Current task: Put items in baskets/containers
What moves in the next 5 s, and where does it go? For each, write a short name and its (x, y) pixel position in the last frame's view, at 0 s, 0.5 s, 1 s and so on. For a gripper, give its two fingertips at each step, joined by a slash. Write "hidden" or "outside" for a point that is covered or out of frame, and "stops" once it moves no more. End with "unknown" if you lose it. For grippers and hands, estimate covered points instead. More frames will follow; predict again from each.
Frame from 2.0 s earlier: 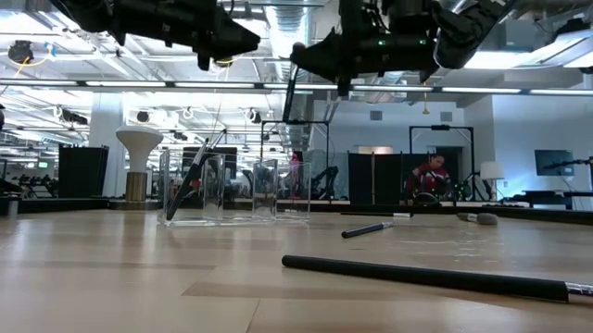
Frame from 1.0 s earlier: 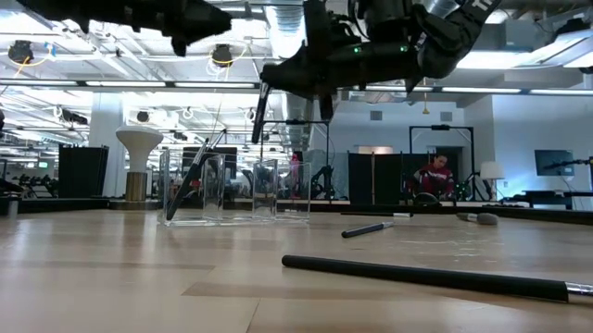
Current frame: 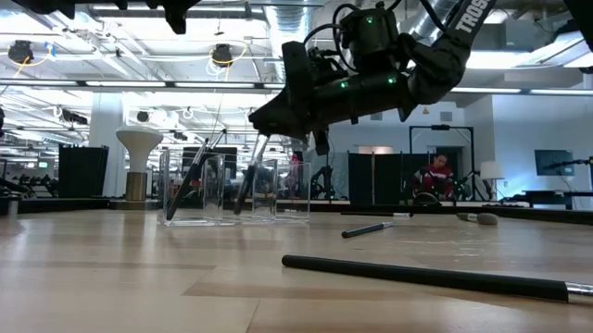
round blush brush: (477, 218) (477, 218) (477, 218) (477, 218) (477, 218) (477, 218) (477, 218) (477, 218) (472, 218) (465, 218) (460, 218)
robot's left gripper: outside outside outside outside outside outside (217, 0)/outside (207, 20)/(202, 8) (199, 5)/outside stops
robot's right gripper: (249, 120)/(252, 125) (254, 124)/(257, 128) (256, 125)/(259, 129) (254, 127)/(257, 131) (277, 118)/(280, 122) (374, 156)/(378, 157) (462, 180)/(458, 178) (474, 187)/(459, 184) (489, 214)/(461, 212) (478, 218)/(460, 215) (467, 226)/(450, 222)

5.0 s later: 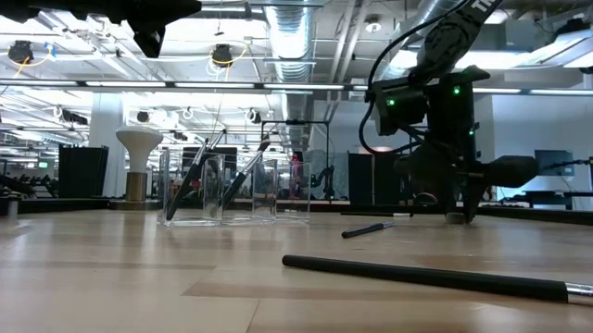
round blush brush: (460, 218) (464, 218) (427, 209) (369, 212) (356, 219) (356, 219) (354, 220) (362, 221) (374, 220) (345, 140) (317, 59)
robot's left gripper: (200, 5)/outside (200, 4)/outside (200, 4)/outside (200, 4)/outside (199, 2)/outside (200, 4)/outside (205, 11)/outside (205, 9)/outside (205, 9)/outside (204, 4)/outside outside
robot's right gripper: (467, 226)/(450, 222) (459, 227)/(455, 226) (404, 203)/(401, 202) (381, 140)/(381, 140) (369, 185)/(365, 183) (361, 205)/(356, 202) (358, 233)/(354, 229) (371, 237)/(369, 236) (374, 226)/(373, 225) (328, 100)/(327, 101) (300, 14)/(300, 17)

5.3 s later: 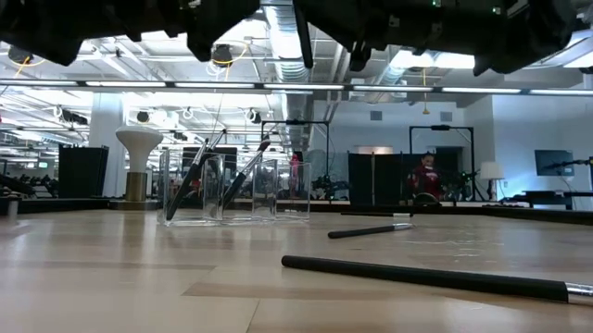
round blush brush: (299, 11) (284, 8) (283, 8) (270, 49) (258, 90) (246, 131) (247, 157) (248, 175) stops
robot's left gripper: (260, 0)/outside outside outside (273, 7)/(273, 1) (266, 76)/(268, 73) (258, 117)/(260, 114) (254, 124)/(257, 117) (253, 123)/(258, 114) (239, 25)/(236, 14) outside outside
robot's right gripper: outside/(294, 3) outside outside (276, 48)/(278, 58) (283, 69)/(284, 82) (300, 54)/(298, 69) (302, 51)/(301, 67) (306, 66)/(305, 81) (319, 106)/(321, 120) (362, 149)/(370, 155) (439, 189)/(448, 193)

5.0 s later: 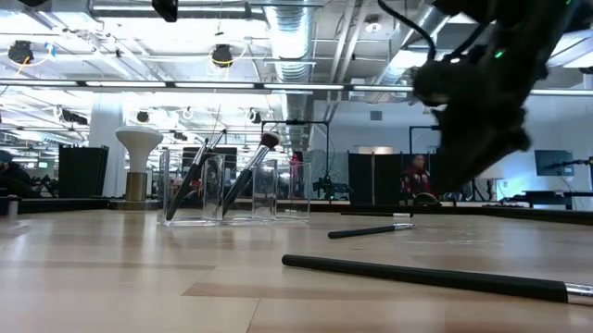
wide brown fan brush: hidden hidden hidden hidden hidden hidden hidden (562, 161) (477, 110) (345, 83) (313, 84)
robot's right gripper: (439, 189)/(448, 193) outside outside outside outside outside outside outside (471, 120)/(473, 121) (337, 92)/(341, 94) (304, 101)/(307, 102)

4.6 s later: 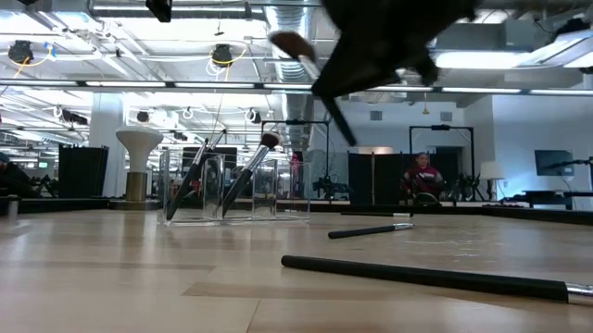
wide brown fan brush: (320, 86) (311, 83) (308, 86) (304, 85) (300, 84) (293, 120) (290, 144) (287, 160) (286, 173) stops
robot's left gripper: outside outside (230, 3)/outside outside outside outside outside outside outside outside outside
robot's right gripper: (318, 94)/(321, 95) (307, 92)/(310, 93) (299, 58)/(302, 59) (305, 82)/(307, 85) (290, 93)/(292, 95) (287, 123)/(290, 125) (286, 142)/(290, 146) (285, 142)/(290, 146) (280, 140)/(296, 153) (287, 71)/(301, 83) (373, 134)/(382, 140)

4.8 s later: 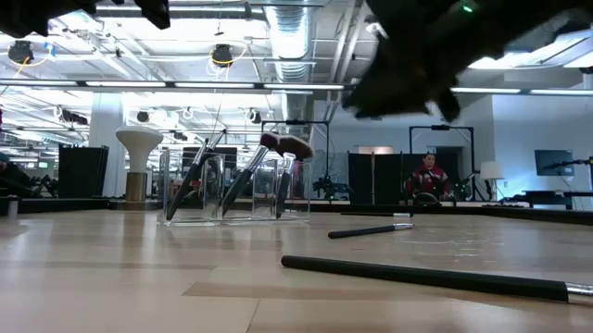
thin black eye makeup brush: (376, 215) (376, 215) (376, 215) (376, 215) (376, 215) (376, 215) (376, 215) (376, 215) (376, 215) (376, 215) (391, 174)
robot's left gripper: outside outside outside outside (208, 3)/outside (213, 18)/outside (215, 30)/(212, 12) (220, 36)/(215, 16) stops
robot's right gripper: (343, 107)/(353, 116) (375, 128)/(384, 134) (362, 138)/(372, 142) (389, 182)/(395, 183) (408, 188)/(411, 186) (401, 193)/(403, 193) (386, 181)/(388, 180) (387, 206)/(388, 205) (388, 222)/(389, 220) (393, 224)/(393, 224) (404, 178)/(404, 178)

